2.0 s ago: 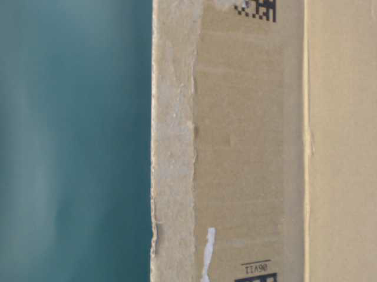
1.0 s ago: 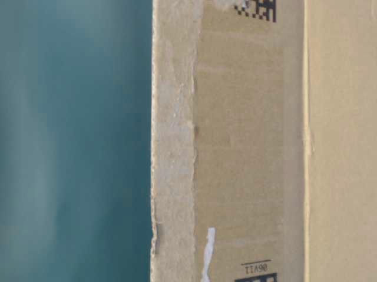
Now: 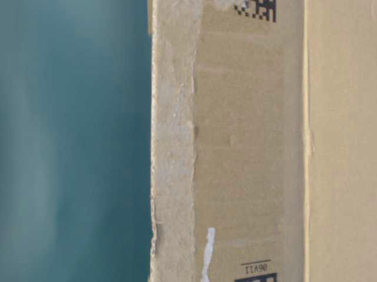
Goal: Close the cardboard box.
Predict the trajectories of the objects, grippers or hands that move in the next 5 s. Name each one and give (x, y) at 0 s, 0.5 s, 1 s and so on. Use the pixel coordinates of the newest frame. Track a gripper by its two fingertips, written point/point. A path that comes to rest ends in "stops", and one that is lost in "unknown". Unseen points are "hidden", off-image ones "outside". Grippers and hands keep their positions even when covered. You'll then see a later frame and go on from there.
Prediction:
cardboard box: (265, 141) (265, 141) (265, 141) (265, 141) (265, 141) (265, 141) (265, 141) (265, 141) (267, 141) (277, 142) (287, 143)
left gripper: outside outside (227, 211)/(227, 211) (222, 173)/(222, 173) (223, 129)/(223, 129) (226, 118)/(226, 118) (230, 117)/(230, 117) (232, 119)/(232, 119) stops
right gripper: outside outside (227, 73)/(227, 73) (227, 76)/(227, 76) (227, 76)/(227, 76) (218, 75)/(218, 75) (183, 53)/(183, 53) outside outside outside (263, 28)/(258, 30)

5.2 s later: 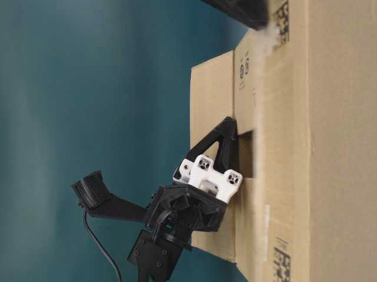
cardboard box: (292, 144) (289, 144) (286, 144) (286, 144) (286, 144) (291, 144) (296, 143) (305, 142) stops
left gripper: (233, 120)/(229, 118) (224, 125)/(220, 123) (139, 139)/(135, 136) (167, 171)/(164, 168) (190, 181)/(188, 179) (203, 191)/(201, 188) (216, 200)/(215, 197) (241, 207)/(240, 204) (250, 207)/(247, 204) (239, 209)/(234, 205) (230, 227)/(223, 222)
right gripper: (263, 28)/(258, 30) (269, 39)/(263, 41) (268, 41)/(262, 43) (267, 42)/(262, 44) (267, 42)/(261, 44) (262, 40)/(256, 43) (257, 39)/(251, 42) (252, 41)/(246, 44) (251, 46)/(246, 48) stops

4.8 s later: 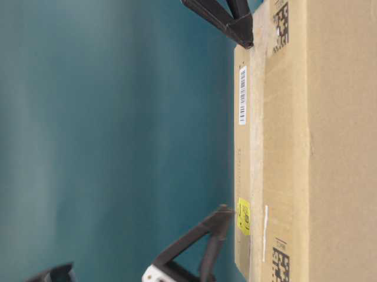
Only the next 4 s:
left gripper: (232, 210)/(225, 206) (228, 249)/(219, 245) (259, 250)/(252, 246) stops

